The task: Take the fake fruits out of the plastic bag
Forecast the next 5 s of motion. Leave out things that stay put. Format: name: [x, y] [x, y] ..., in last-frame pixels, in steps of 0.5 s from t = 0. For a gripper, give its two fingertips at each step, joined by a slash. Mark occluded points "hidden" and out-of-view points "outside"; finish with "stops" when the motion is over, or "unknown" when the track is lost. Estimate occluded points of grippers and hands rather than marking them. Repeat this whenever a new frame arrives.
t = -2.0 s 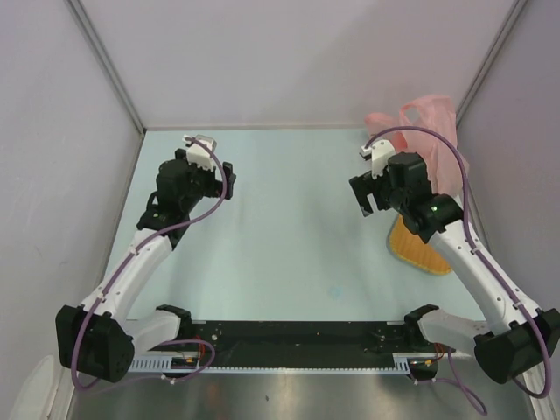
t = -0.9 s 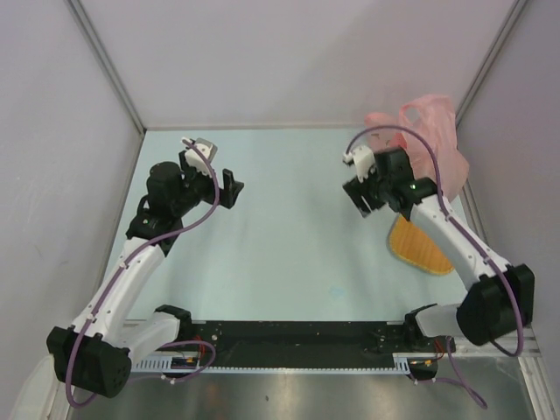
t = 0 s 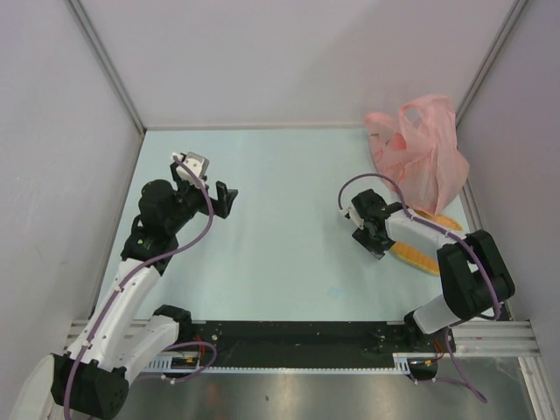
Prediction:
pink plastic bag: [420, 153] [420, 153] [420, 153] [420, 153] [420, 153] [420, 153] [420, 153] [420, 153] [420, 155] [418, 159] [409, 164]
woven wicker tray: [426, 242] [426, 242] [398, 240] [349, 255] [316, 272] [312, 276] stops
robot's left gripper: [207, 177]/[236, 189] [203, 178]/[233, 190] [199, 177]/[229, 189] [194, 183]/[224, 196] [188, 192]/[218, 206] [186, 192]/[216, 207] [200, 165]/[229, 180] [233, 164]/[257, 174] [239, 159]/[262, 167] [237, 157]/[261, 165] [234, 159]/[259, 167]
robot's right gripper: [383, 253]/[396, 238] [389, 252]/[398, 242] [378, 254]/[382, 248] [333, 285]/[333, 279] [305, 310]/[304, 305] [305, 337]/[299, 305] [295, 197]/[318, 174] [398, 107]/[425, 108] [384, 103]/[409, 107] [385, 118]/[393, 119] [360, 115]/[360, 115]

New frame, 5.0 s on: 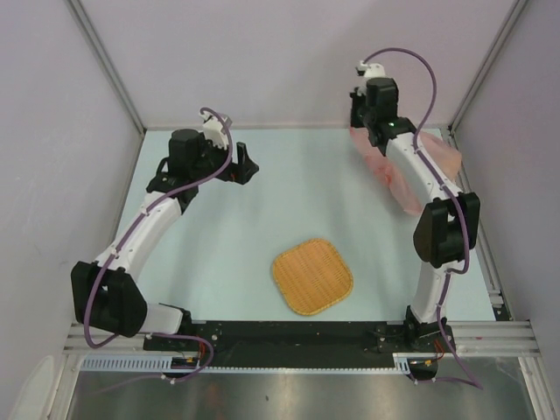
pink plastic bag: [410, 164] [328, 166] [334, 171] [338, 177] [332, 168] [315, 140] [300, 126] [302, 160] [301, 167] [294, 166] [288, 171]
small deep-orange tangerine: hidden hidden hidden hidden hidden [294, 146] [271, 142] [266, 176] [266, 184] [268, 182] [263, 188]
round yellow-orange fruit: hidden hidden hidden [312, 164] [313, 164] hidden hidden [276, 171] [276, 169] [277, 165] hidden
robot's left gripper: [233, 159]/[258, 167] [211, 151]/[241, 158] [221, 154]/[248, 164] [257, 143]/[278, 155] [277, 144]/[277, 144] [262, 89]/[262, 89] [252, 95]/[252, 95] [262, 172]/[262, 172] [261, 166]/[261, 166] [248, 160]/[248, 160] [239, 173]/[240, 174]
robot's right gripper: [352, 112]/[352, 112] [275, 118]/[275, 118] [308, 165]/[308, 165] [329, 178]/[329, 178] [338, 159]/[338, 159] [344, 74]/[344, 74] [357, 110]/[357, 110] [354, 166]/[367, 160] [314, 174]/[324, 162] [297, 177]/[307, 170] [271, 196]/[285, 183]

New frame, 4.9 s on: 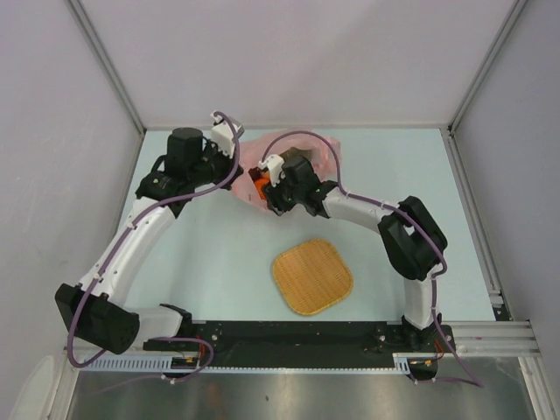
fake peach: hidden [285, 190] [285, 190] [286, 185] [296, 217] [302, 257] [301, 266] [302, 269] [314, 283] [311, 278] [310, 279]
robot's left gripper: [242, 170]/[242, 170] [228, 171]/[251, 182] [237, 185]/[258, 197] [237, 189]/[258, 201] [241, 193]/[250, 198] [245, 205]/[245, 205] [236, 204]/[236, 204] [237, 209]/[237, 209] [235, 209]/[235, 209] [236, 210]/[236, 210] [239, 187]/[239, 187]
robot's right gripper: [270, 205]/[279, 196] [276, 188]/[297, 172] [277, 192]/[297, 176] [279, 187]/[294, 175] [287, 216]/[300, 199] [288, 266]/[293, 246] [284, 279]/[286, 260] [280, 278]/[286, 251] [280, 278]/[286, 251] [264, 227]/[278, 206] [275, 173]/[290, 163]

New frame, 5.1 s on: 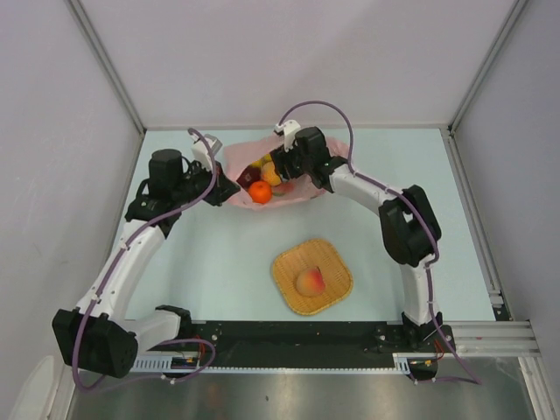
green netted melon: [293, 159] [292, 157] [290, 156] [289, 156] [284, 147] hidden [291, 157] hidden hidden hidden hidden
robot's left gripper: [239, 187]/[239, 187] [246, 175]/[246, 175] [248, 175]/[248, 175] [249, 171]/[249, 171] [254, 165]/[254, 165] [246, 164]/[246, 164] [245, 171]/[245, 171] [244, 180]/[244, 180] [241, 177]/[241, 177] [243, 183]/[243, 183] [246, 192]/[246, 192]
robot's right gripper: [277, 171]/[294, 160] [281, 149]/[305, 138] [282, 138]/[293, 133] [294, 174]/[299, 171] [291, 146]/[298, 143] [256, 176]/[262, 171] [251, 178]/[258, 170] [264, 171]/[264, 171] [268, 151]/[271, 148] [259, 175]/[271, 164] [256, 174]/[265, 163]

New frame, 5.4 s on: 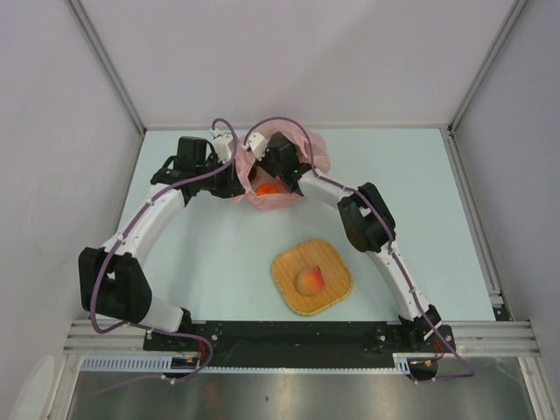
fake peach: [311, 281] [311, 281] [311, 281] [311, 281] [311, 281] [311, 281] [311, 281] [312, 281] [345, 279] stops
green netted melon: [282, 149] [279, 150] [277, 151] hidden hidden hidden [279, 173] [276, 213] [308, 278] stops
small deep-orange tangerine: [268, 192] [264, 193] [258, 195] [251, 198] stops
round yellow-orange fruit: hidden hidden hidden [295, 173] [290, 178] [280, 190] [275, 199] hidden [288, 180] [292, 174] [292, 172]
robot's left gripper: [244, 191]/[244, 191] [243, 186]/[243, 186] [245, 184]/[245, 184] [245, 185]/[245, 185] [245, 179]/[245, 179] [245, 173]/[245, 173] [246, 171]/[246, 171] [251, 170]/[251, 170] [254, 177]/[254, 177] [256, 179]/[256, 179] [259, 180]/[259, 180]
robot's right gripper: [267, 162]/[270, 158] [268, 164]/[275, 153] [258, 178]/[265, 161] [266, 167]/[267, 166] [271, 153]/[271, 153] [275, 155]/[275, 155] [273, 153]/[273, 153] [274, 194]/[274, 194] [307, 195]/[307, 195] [309, 206]/[311, 202] [320, 232]/[333, 219]

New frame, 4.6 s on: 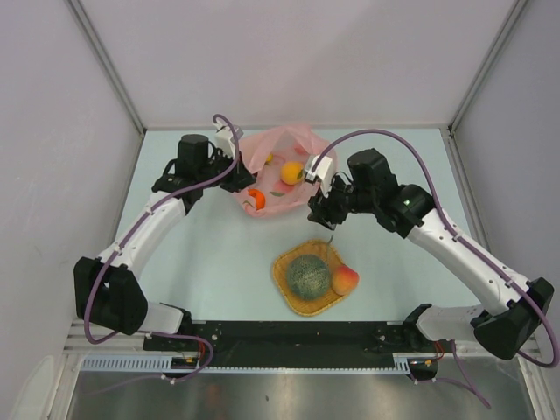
green netted melon: [308, 276] [308, 276] [308, 276] [307, 275] [310, 261] [314, 254] stops
robot's left gripper: [256, 179]/[256, 179] [258, 182]/[258, 182] [257, 185]/[257, 185] [257, 186]/[257, 186] [258, 186]/[258, 186] [259, 188]/[259, 188] [258, 190]/[258, 190] [251, 192]/[251, 192] [238, 209]/[238, 209] stops
robot's right gripper: [308, 217]/[316, 201] [318, 234]/[332, 221] [320, 237]/[330, 229] [328, 235]/[328, 235] [337, 222]/[337, 222] [340, 219]/[344, 217] [320, 199]/[335, 187] [284, 200]/[293, 192] [259, 196]/[276, 184] [253, 182]/[272, 167] [278, 170]/[298, 151]

